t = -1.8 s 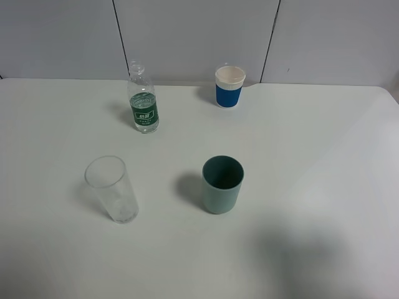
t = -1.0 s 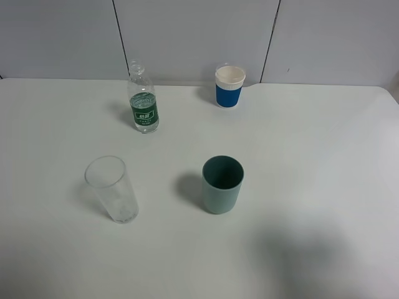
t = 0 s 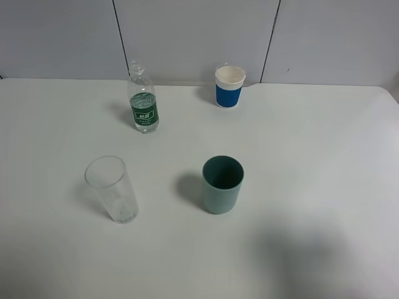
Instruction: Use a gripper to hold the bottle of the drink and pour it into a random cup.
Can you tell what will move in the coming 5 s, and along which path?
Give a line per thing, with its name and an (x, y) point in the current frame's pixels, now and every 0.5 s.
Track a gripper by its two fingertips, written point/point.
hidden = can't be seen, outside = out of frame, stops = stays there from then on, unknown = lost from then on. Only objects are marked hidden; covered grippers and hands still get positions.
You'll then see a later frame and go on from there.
black two-finger gripper: outside outside outside outside outside outside outside (49, 133)/(19, 90) (65, 130)/(39, 90) (79, 128)/(55, 89) (91, 125)/(68, 89)

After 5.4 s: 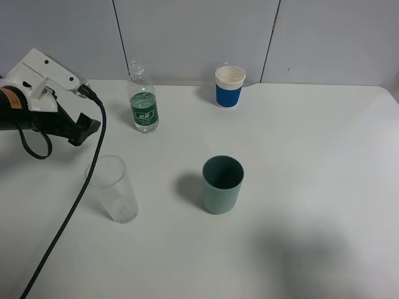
black two-finger gripper: (100, 123)/(78, 89) (121, 119)/(99, 89) (134, 122)/(111, 95) (142, 118)/(120, 93) (148, 119)/(126, 95) (155, 114)/(133, 90) (160, 110)/(137, 88) (161, 109)/(138, 87) (162, 110)/(140, 89) (162, 110)/(142, 91) (158, 109)/(142, 94)

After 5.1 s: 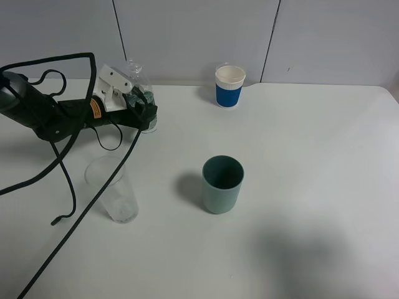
clear plastic water bottle with green label: (142, 101) (140, 99) (134, 87) (135, 75) (145, 76) (160, 79) (164, 84) (173, 88) (176, 90) (176, 88) (177, 91)
black two-finger gripper: (156, 109)/(142, 95) (154, 107)/(141, 93) (147, 99)/(133, 82) (148, 90)/(131, 71) (157, 89)/(139, 70) (170, 95)/(152, 71) (173, 101)/(156, 73) (181, 106)/(165, 73) (183, 109)/(171, 72) (183, 107)/(175, 70) (183, 111)/(178, 73)

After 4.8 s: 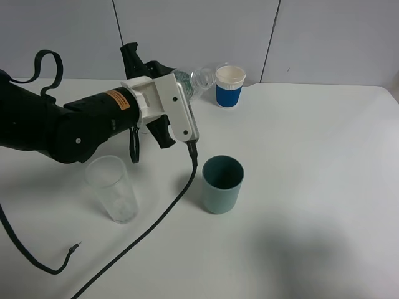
clear plastic water bottle with green label: (176, 88) (180, 96) (183, 103) (183, 105) (185, 106) (185, 108) (181, 111) (176, 112) (176, 110) (176, 110) (180, 112)
black two-finger gripper: (182, 108)/(176, 70) (184, 116)/(183, 78) (185, 122)/(188, 85) (184, 123)/(189, 86) (183, 125)/(190, 87) (182, 126)/(190, 87) (178, 129)/(184, 90) (173, 130)/(178, 94) (173, 129)/(178, 92) (173, 128)/(179, 90) (176, 130)/(182, 91)

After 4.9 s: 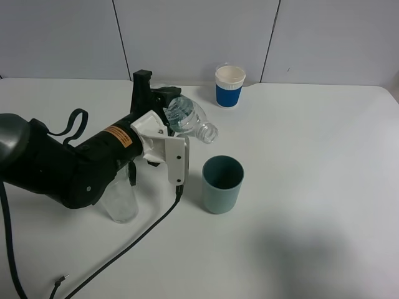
clear plastic water bottle with green label: (179, 111) (183, 116) stops

